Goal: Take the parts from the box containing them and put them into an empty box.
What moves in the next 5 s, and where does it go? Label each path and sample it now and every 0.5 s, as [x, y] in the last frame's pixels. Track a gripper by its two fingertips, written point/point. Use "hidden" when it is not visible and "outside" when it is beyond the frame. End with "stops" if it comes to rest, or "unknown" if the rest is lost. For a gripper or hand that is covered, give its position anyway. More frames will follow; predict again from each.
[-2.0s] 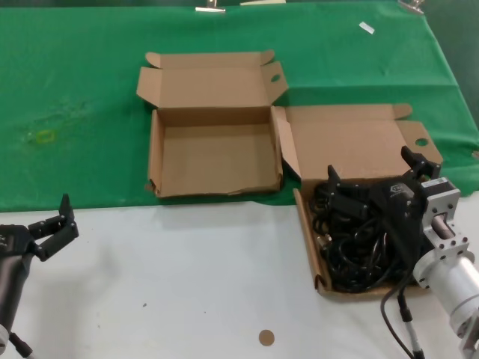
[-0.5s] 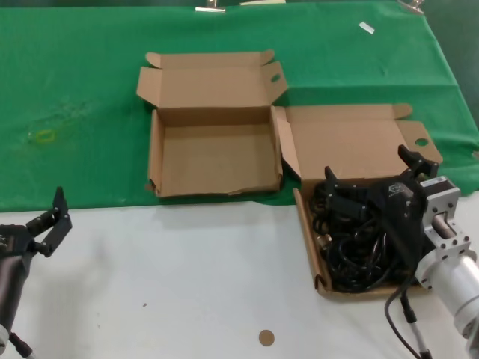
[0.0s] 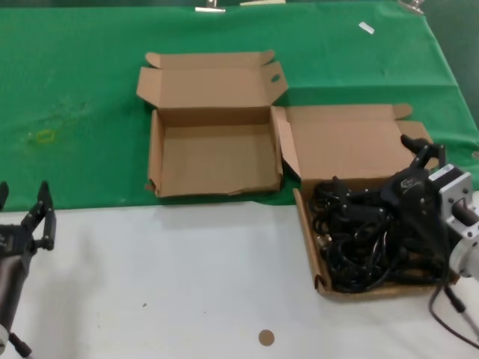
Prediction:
bundled black power cord: [369, 242] [369, 242] [369, 242] [369, 242] [369, 242] [369, 242] [370, 242] [370, 225] [364, 196] [329, 157] [270, 131]
robot's left gripper: [6, 190]/[49, 187] [22, 186]/[35, 185] stops
robot's right gripper: [339, 181]/[403, 141] [363, 214]/[403, 149] [394, 265]/[402, 187] [411, 270]/[401, 194] [397, 266]/[383, 194] [392, 268]/[377, 206] [384, 257]/[375, 220] [383, 247]/[379, 230] [372, 201]/[371, 193] [321, 164]/[319, 157] [258, 134]/[256, 127]

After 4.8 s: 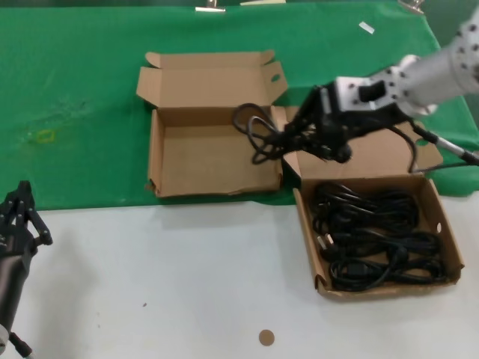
bundled black power cord: [291, 136] [239, 123] [227, 119] [221, 130] [218, 149] stops
robot's left gripper: [26, 186]/[31, 185] [26, 186]/[31, 185] [26, 186]/[31, 185] [26, 186]/[31, 185] [26, 186]/[32, 185] [22, 186]/[35, 185] [12, 189]/[45, 186] outside/[61, 191] outside/[66, 194] stops
robot's right gripper: [282, 144]/[281, 137] [230, 128]/[229, 122] [212, 124]/[211, 118] [212, 117]/[210, 106] [212, 119]/[207, 89] [197, 140]/[197, 89] [188, 157]/[207, 96] [207, 162]/[247, 108] [252, 164]/[307, 125] [315, 170]/[382, 147] [334, 171]/[404, 153]

